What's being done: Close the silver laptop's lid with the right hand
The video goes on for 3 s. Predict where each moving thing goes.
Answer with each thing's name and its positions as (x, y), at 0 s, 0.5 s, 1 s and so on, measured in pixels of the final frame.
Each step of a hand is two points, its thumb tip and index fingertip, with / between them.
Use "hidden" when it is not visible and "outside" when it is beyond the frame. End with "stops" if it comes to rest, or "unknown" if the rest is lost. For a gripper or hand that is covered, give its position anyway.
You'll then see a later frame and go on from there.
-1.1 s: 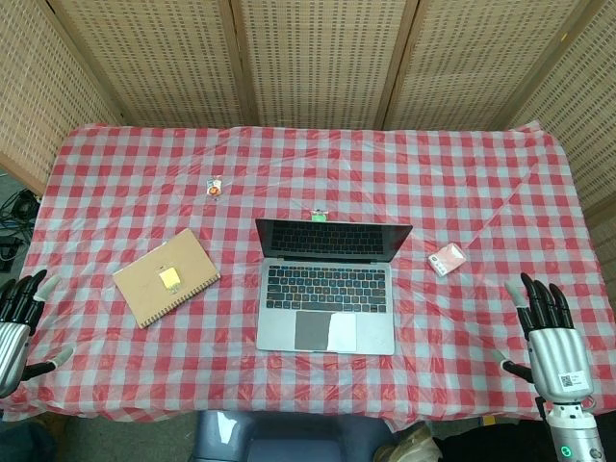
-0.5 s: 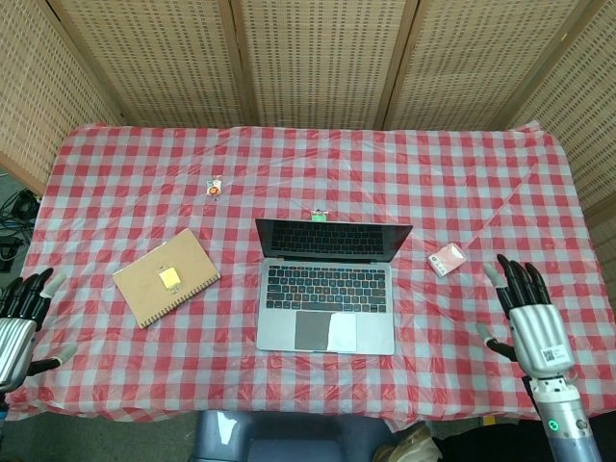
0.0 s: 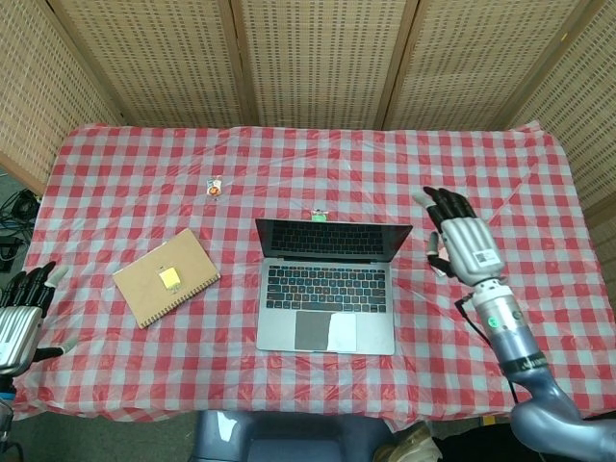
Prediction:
silver laptop: (328, 286) (328, 286) (327, 291) (326, 303) stops
right robot hand: (434, 234)/(415, 195) (368, 229)/(347, 210) (360, 246)/(342, 228) (351, 279)/(331, 269) (349, 322)/(331, 317) (361, 340)/(345, 339) (373, 320)/(348, 305)

